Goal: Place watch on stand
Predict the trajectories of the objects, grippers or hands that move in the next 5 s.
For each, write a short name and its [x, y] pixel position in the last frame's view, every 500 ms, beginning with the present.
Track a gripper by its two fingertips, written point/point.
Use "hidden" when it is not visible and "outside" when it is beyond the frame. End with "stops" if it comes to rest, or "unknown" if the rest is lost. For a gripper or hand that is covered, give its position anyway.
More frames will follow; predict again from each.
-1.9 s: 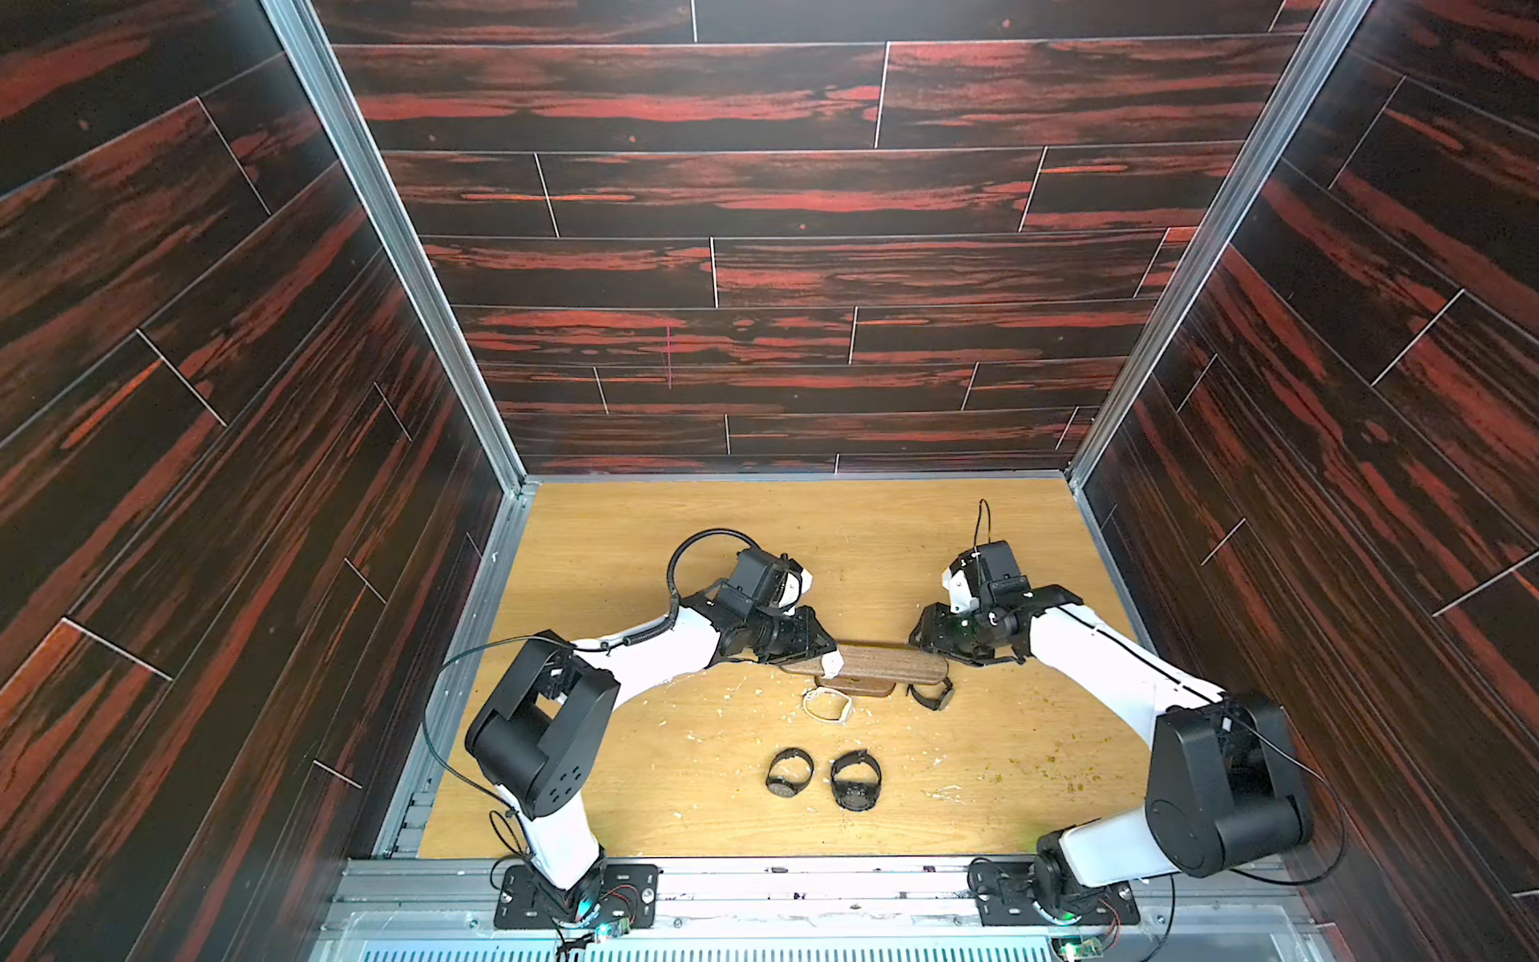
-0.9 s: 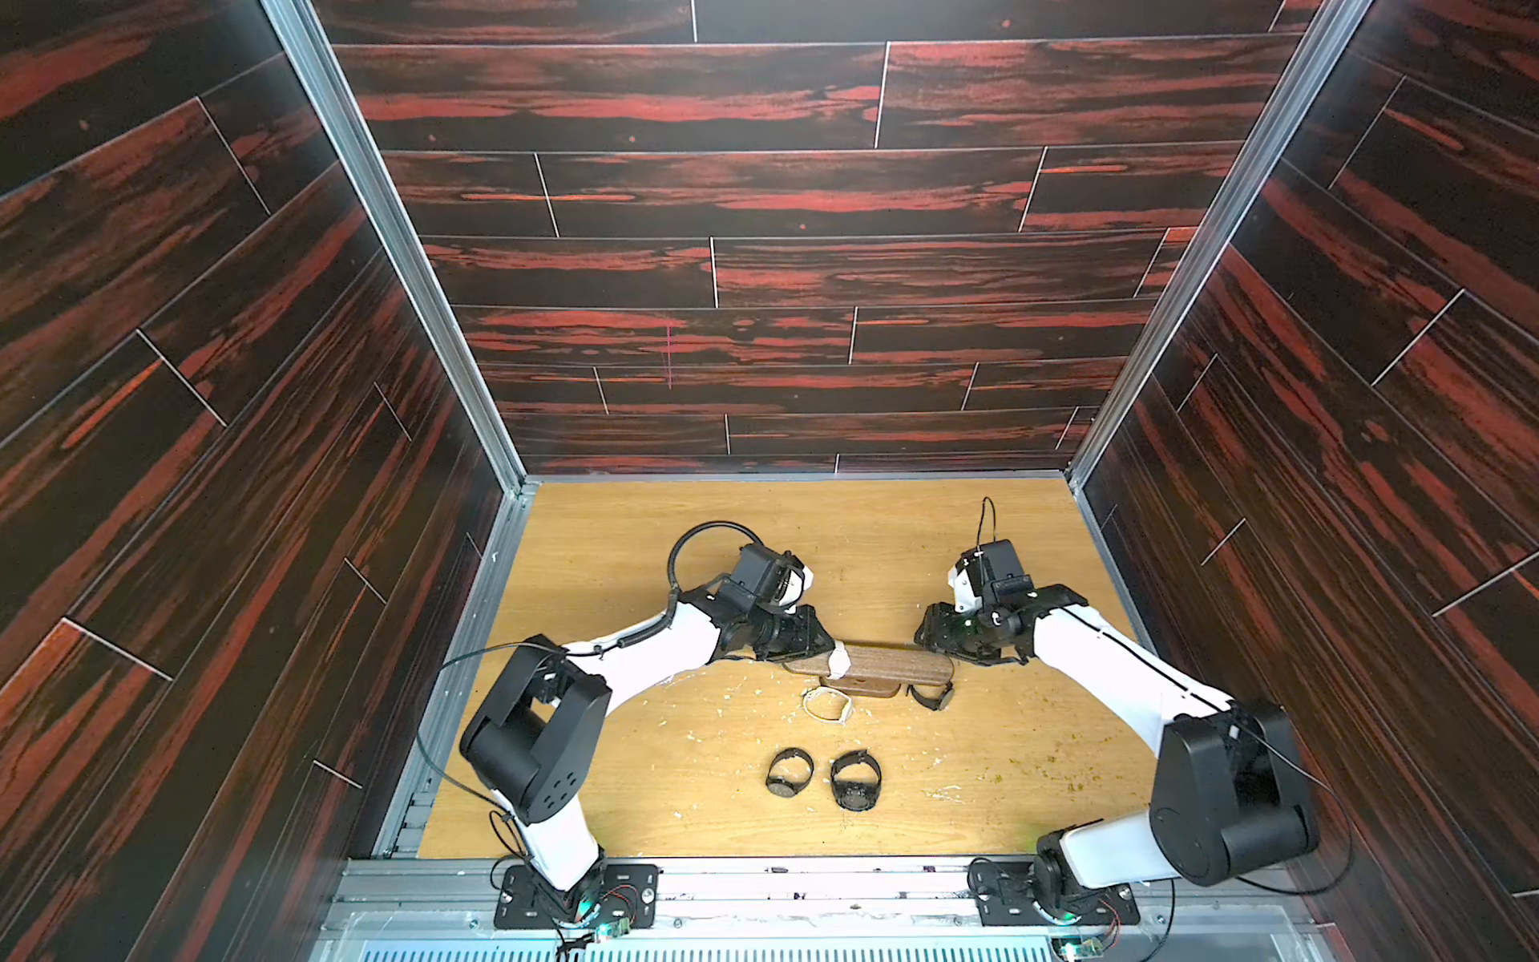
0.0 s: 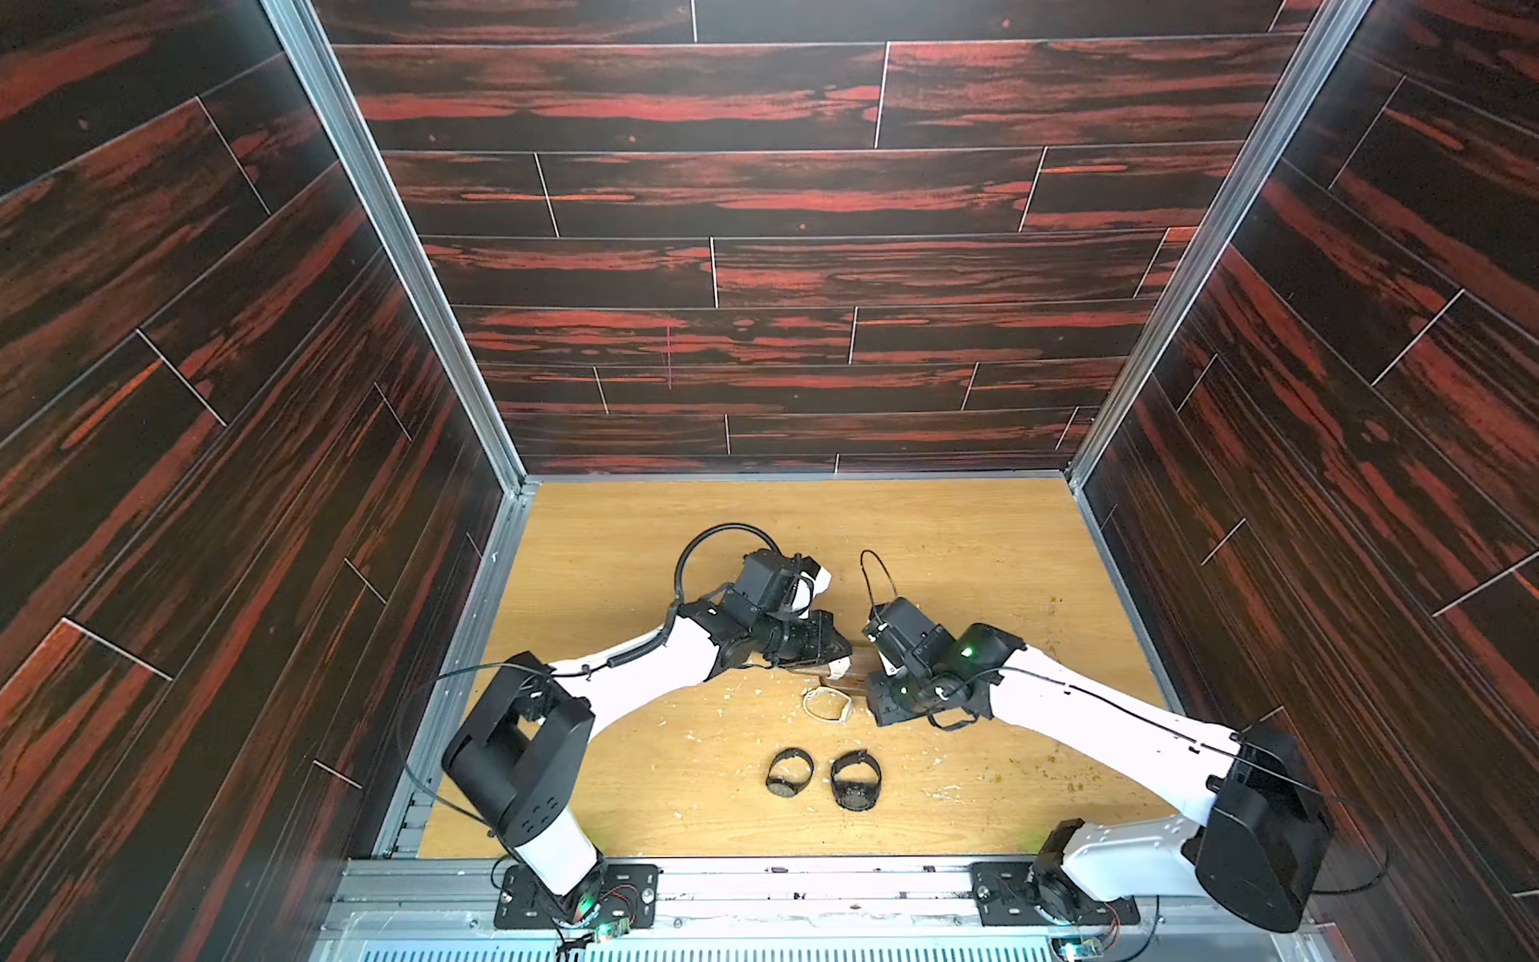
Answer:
black watch: [789, 772] [789, 772] [789, 772] [789, 772] [789, 772] [789, 774] [787, 754] [782, 695] [777, 637] [850, 620] [863, 617]
robot's left gripper: [850, 652]/[852, 651] [848, 664]/[850, 663] [825, 628]/[827, 627] [696, 623]/[699, 620] [682, 644]/[687, 640] [679, 645]/[684, 641] [677, 647]/[682, 643] [684, 635]/[692, 630] [706, 608]/[714, 602] [727, 606]/[734, 601] [785, 592]/[792, 587]
robot's right gripper: [871, 704]/[901, 696] [868, 719]/[897, 711] [833, 740]/[860, 724] [774, 773]/[796, 751] [772, 789]/[790, 767] [777, 793]/[787, 780] [776, 783]/[778, 780] [763, 696]/[765, 695] [780, 632]/[781, 632] [858, 613]/[860, 614] [868, 610]/[868, 611]

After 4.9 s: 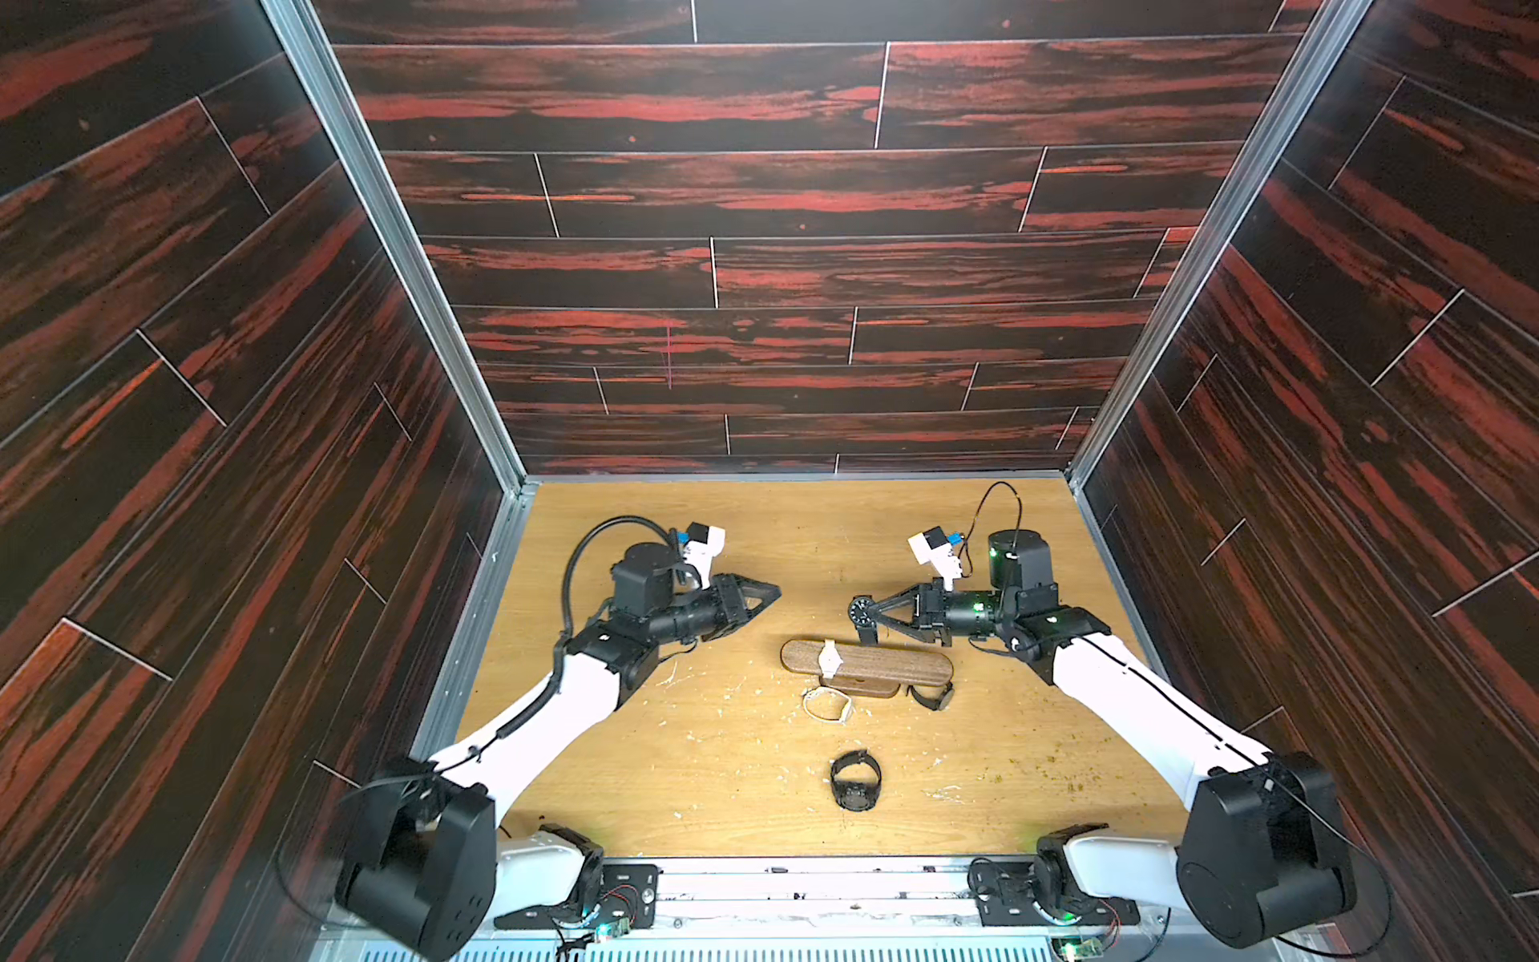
black watch: [863, 618] [860, 615] [903, 623] [942, 646] [958, 662] [956, 667] [939, 668] [909, 665] [891, 664] [883, 664] [875, 664]
robot's left gripper: [772, 596]/[779, 591] [833, 582]/[838, 577] [831, 600]/[838, 596] [789, 621]/[796, 616] [781, 633]/[789, 627] stops
robot's right gripper: [869, 612]/[869, 613] [865, 606]/[866, 607] [914, 608]/[914, 610] [949, 638]/[950, 640] [958, 655]/[959, 657] [960, 654]/[961, 657] [954, 659]/[955, 661] [913, 663]/[915, 665] [894, 664]/[896, 666] [881, 663]/[883, 664] [878, 658]/[886, 666]

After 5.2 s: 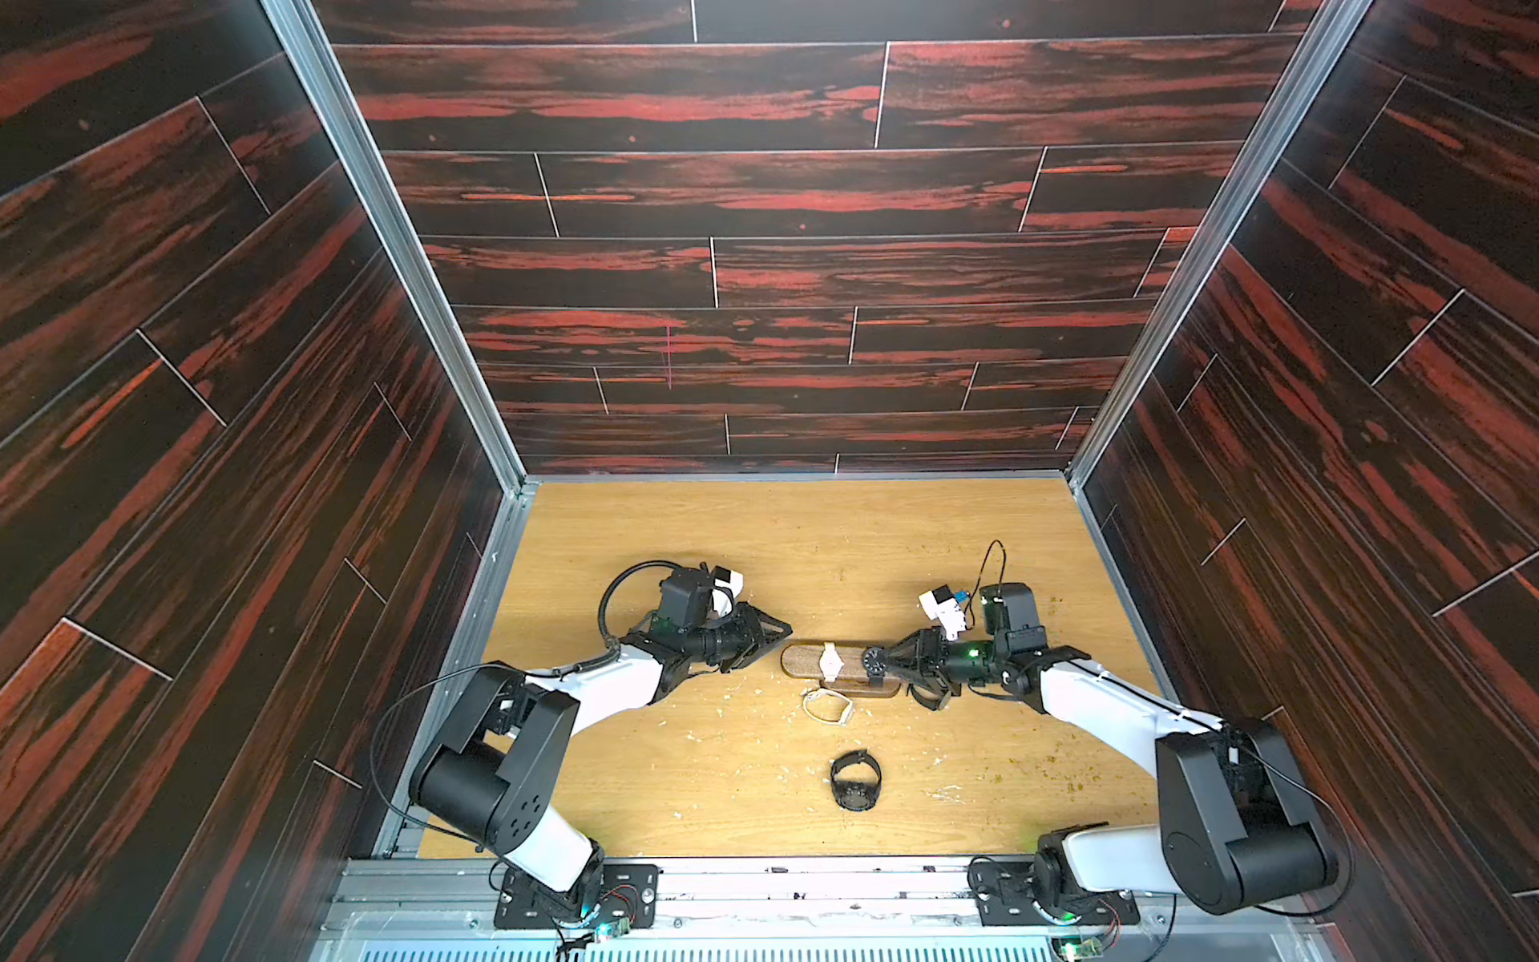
robot's left gripper: [783, 637]/[790, 630] [780, 636]/[788, 630] [778, 633]/[786, 626] [777, 632]/[785, 626] [776, 633]/[784, 627] [799, 650]/[808, 645] [814, 660]/[824, 656] [817, 662]/[827, 657] [825, 667]/[835, 662] [832, 664]/[842, 659] [824, 654]/[835, 650]
robot's right gripper: [879, 658]/[888, 667] [895, 658]/[908, 667] [874, 649]/[874, 649] [870, 650]/[871, 650] [860, 653]/[863, 653] [869, 640]/[875, 640] [914, 657]/[929, 663] [935, 657]/[954, 669] stops

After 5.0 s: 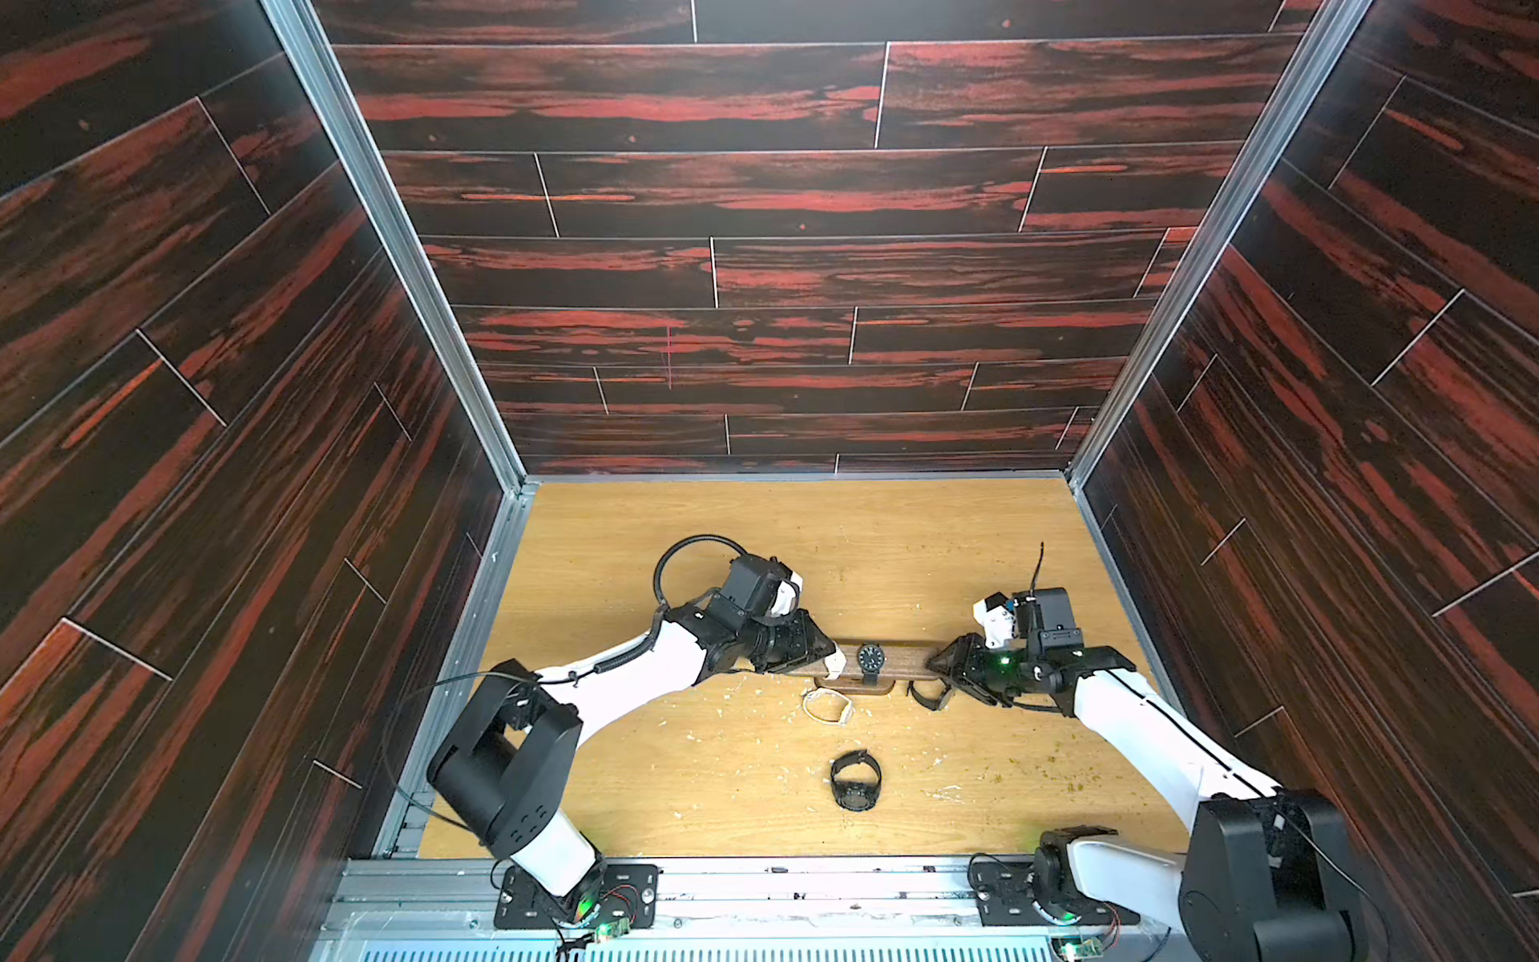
robot's left gripper: [824, 654]/[835, 650] [833, 650]/[838, 647] [833, 657]/[838, 655] [820, 660]/[827, 657] [831, 656]/[838, 653] [841, 653]/[848, 650] [841, 649]/[848, 647] [858, 670]/[864, 668] [848, 664]/[855, 663] [826, 642]/[833, 641] [816, 692]/[826, 692]
robot's right gripper: [927, 665]/[944, 676] [927, 665]/[944, 677] [927, 666]/[943, 677] [926, 665]/[943, 677] [926, 666]/[943, 677] [926, 666]/[943, 677] [926, 667]/[943, 678] [927, 668]/[944, 679] [927, 667]/[944, 678] [934, 667]/[952, 677] [901, 713]/[923, 717]

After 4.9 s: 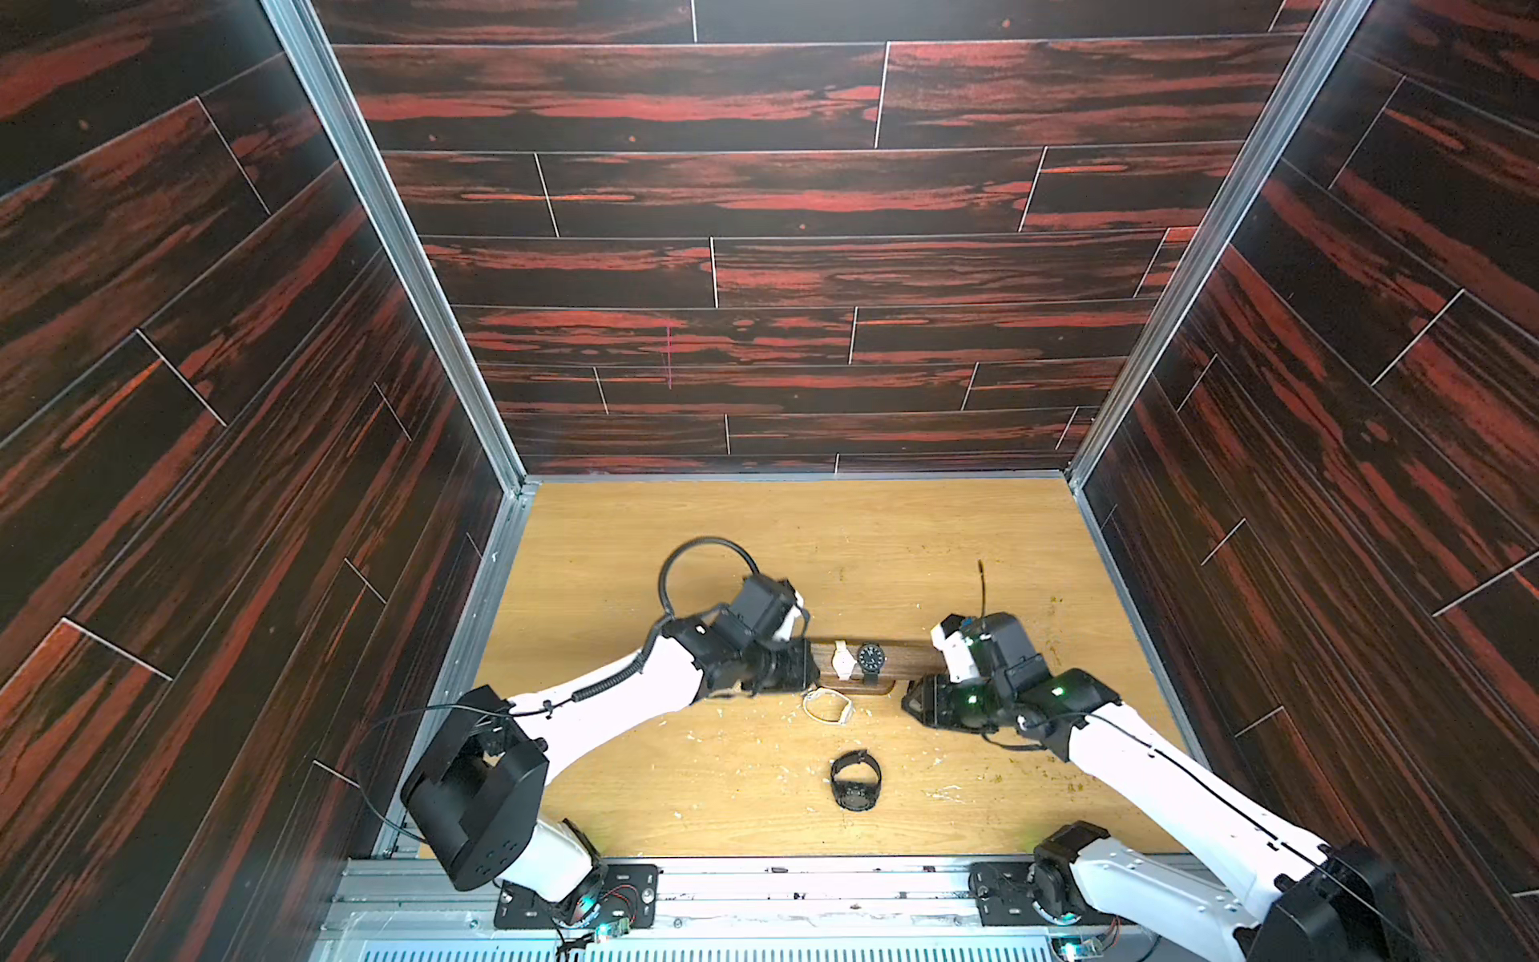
white watch: [827, 705] hidden hidden hidden [844, 717] [840, 694] [790, 654] [768, 629] [779, 630] [778, 637] [778, 648]
robot's left gripper: [811, 677]/[820, 677] [839, 707]/[851, 708] [839, 712]/[851, 714] [847, 712]/[855, 714] [853, 715]/[857, 716] [865, 686]/[870, 687] [767, 631]/[771, 629] [775, 618]/[777, 616] [780, 619]/[781, 617] [777, 633]/[779, 631] [784, 646]/[786, 643]
robot's right gripper: [904, 704]/[925, 708] [904, 718]/[926, 722] [906, 711]/[927, 716] [906, 707]/[926, 714] [907, 707]/[928, 714] [892, 691]/[910, 696] [920, 650]/[933, 660] [934, 637]/[945, 649] stops

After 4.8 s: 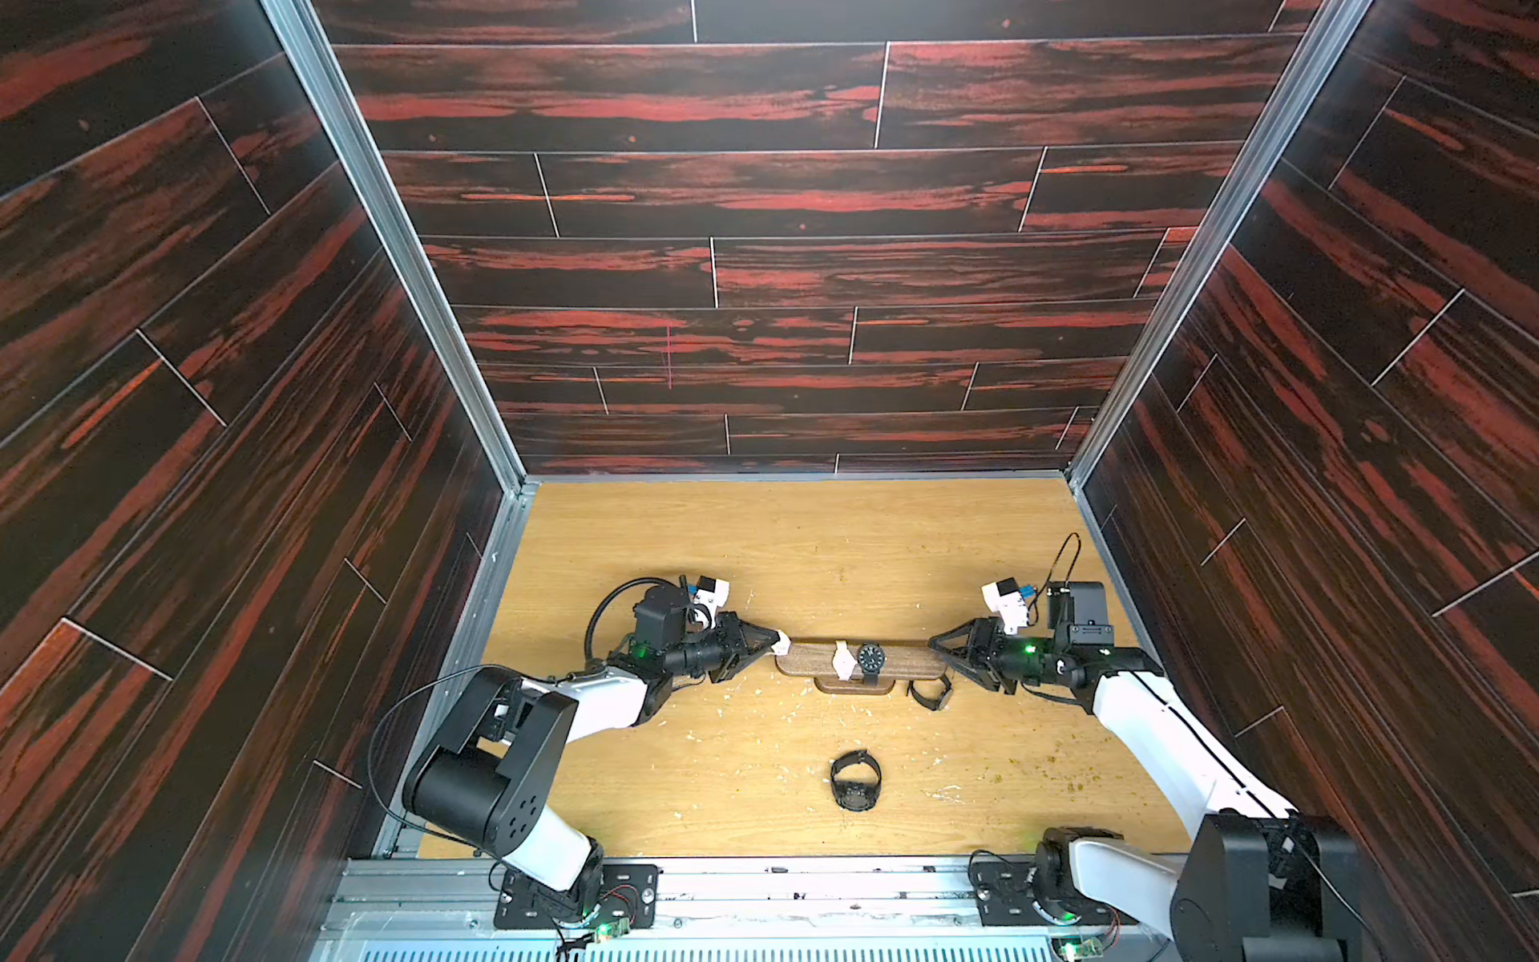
white watch: [777, 645] [781, 652] [785, 660] [792, 661] [798, 661] [807, 663] [815, 658] [819, 650] [828, 655] stops
robot's left gripper: [777, 640]/[778, 637] [793, 650]/[795, 648] [789, 649]/[791, 647] [790, 653]/[792, 650] [799, 639]/[801, 637] [812, 646]/[814, 644] [816, 642]/[818, 639] [820, 635]/[822, 633] [831, 643]/[833, 641] stops

